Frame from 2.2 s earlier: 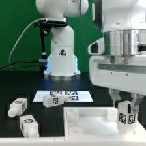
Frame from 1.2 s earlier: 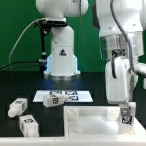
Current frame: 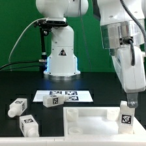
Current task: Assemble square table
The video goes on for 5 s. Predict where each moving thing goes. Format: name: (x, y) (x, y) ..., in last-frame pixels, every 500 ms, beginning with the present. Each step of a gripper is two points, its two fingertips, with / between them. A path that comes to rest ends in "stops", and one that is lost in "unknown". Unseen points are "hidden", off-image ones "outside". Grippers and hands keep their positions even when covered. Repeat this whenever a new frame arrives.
gripper: (128, 96)/(133, 106) (121, 95)/(130, 104) (119, 95)/(130, 103) (108, 88)/(124, 94) (94, 89)/(110, 95) (89, 90)/(108, 94) (67, 88)/(83, 92) (62, 89)/(78, 93) (59, 88)/(77, 92) (47, 84)/(62, 88) (41, 90)/(55, 95)

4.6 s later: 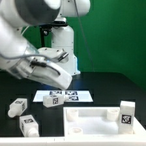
white table leg with tags: (55, 100) (55, 100) (55, 100) (55, 100) (56, 100) (60, 90) (67, 82) (74, 83) (83, 86) (75, 94) (74, 99)
gripper: (46, 84)/(62, 88) (40, 90)/(53, 96) (40, 92)/(53, 98) (45, 95)/(57, 102) (48, 96)/(53, 99) (53, 85)/(59, 87) (60, 74)/(69, 75) (66, 75)/(75, 76) (79, 75)/(91, 75) (69, 82)/(83, 83) (67, 88)/(80, 89)

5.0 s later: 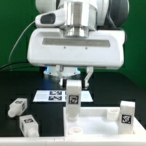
white table leg with tags: (74, 99) (76, 110) (78, 115) (78, 117) (75, 116) (75, 116) (77, 116) (77, 116) stops
gripper: (67, 88)/(80, 89) (70, 97)/(83, 98) (71, 103)/(84, 104) (72, 105)/(85, 106) (64, 105)/(91, 107) (62, 102)/(92, 104) (71, 104)/(86, 106) (73, 104)/(83, 107) (74, 104)/(76, 108) (72, 105)/(83, 110) (67, 104)/(91, 109)

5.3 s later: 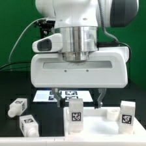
gripper: (65, 107)/(94, 108) (72, 108)/(84, 109) (75, 108)/(80, 111) (80, 108)/(81, 112) (70, 108)/(91, 112) (63, 109)/(93, 110) (70, 109)/(82, 110) (72, 108)/(75, 112) (70, 106)/(79, 112) (66, 106)/(91, 111) (68, 110)/(92, 111)

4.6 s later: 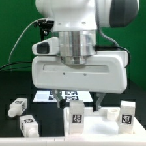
gripper: (65, 107)/(91, 111) (68, 109)/(92, 111) (75, 109)/(83, 113) (80, 110)/(80, 114) (75, 106)/(91, 113) (68, 108)/(95, 112) (67, 109)/(93, 110) (72, 108)/(82, 111) (78, 108)/(79, 112) (80, 108)/(76, 112) (84, 94)/(78, 102)

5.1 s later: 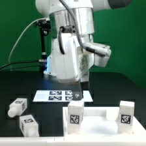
white table leg with tags: (126, 120) (126, 120) (126, 120) (126, 120) (126, 120) (126, 120) (126, 119) (123, 116) (119, 109) (115, 101) (111, 96)
white table leg with tags: (76, 120) (76, 120) (76, 120) (76, 120) (76, 120) (76, 120) (76, 119) (76, 119) (86, 116) (99, 112) (106, 107)
white square tabletop: (99, 125) (99, 125) (99, 125) (99, 125) (99, 125) (99, 125) (98, 124) (94, 121) (91, 118) (87, 115) (84, 112)
gripper: (84, 91)/(79, 98) (88, 91)/(83, 99) (94, 88)/(91, 96) (101, 88)/(100, 97) (95, 93)/(94, 101) (95, 107)/(95, 117) (95, 110)/(95, 114) (91, 109)/(92, 109) (76, 107)/(77, 108) (60, 105)/(61, 106) (60, 105)/(62, 106)

